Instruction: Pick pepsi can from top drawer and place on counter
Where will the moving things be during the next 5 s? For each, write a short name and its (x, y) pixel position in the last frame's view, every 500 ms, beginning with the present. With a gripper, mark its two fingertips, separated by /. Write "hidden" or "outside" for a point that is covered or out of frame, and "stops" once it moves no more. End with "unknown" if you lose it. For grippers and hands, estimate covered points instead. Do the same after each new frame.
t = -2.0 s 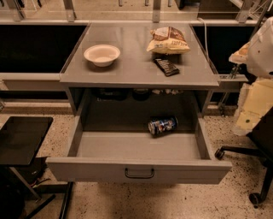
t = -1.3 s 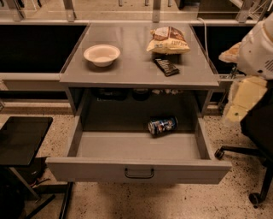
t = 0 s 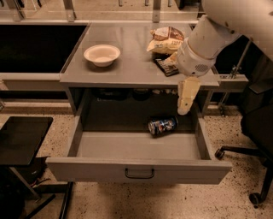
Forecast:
robot gripper: (164, 62)/(182, 113) (168, 75)/(183, 127) (168, 89)/(181, 135) (169, 88)/(183, 134) (172, 81)/(183, 129) (167, 76)/(178, 123) (166, 75)/(178, 121) (170, 71)/(181, 123) (175, 75)/(184, 130) (171, 85)/(180, 135) (161, 99)/(171, 139)

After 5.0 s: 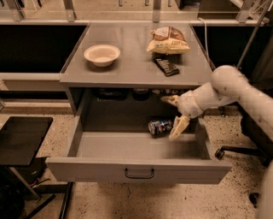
blue pepsi can: (163, 125) (163, 125) (163, 125) (163, 125) (163, 126) (164, 128) (164, 128) (166, 127) (170, 127) (174, 129) (176, 129)
robot gripper: (161, 99)/(171, 139) (161, 105)/(171, 144) (159, 106)/(168, 143) (155, 109)/(165, 147) (153, 114)/(162, 145) (151, 120)/(157, 140) (151, 121)/(156, 138) (153, 121)/(158, 137) (157, 121)/(162, 136) (161, 121)/(166, 135) (165, 120)/(170, 135)

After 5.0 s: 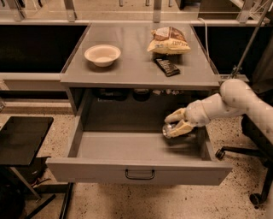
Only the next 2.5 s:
blue pepsi can: (176, 129) (182, 129) (179, 130) stops
robot gripper: (165, 120)/(170, 135) (181, 118)/(182, 123) (183, 117)/(185, 122) (182, 118)/(184, 122) (182, 118)/(184, 122) (185, 103)/(187, 137)

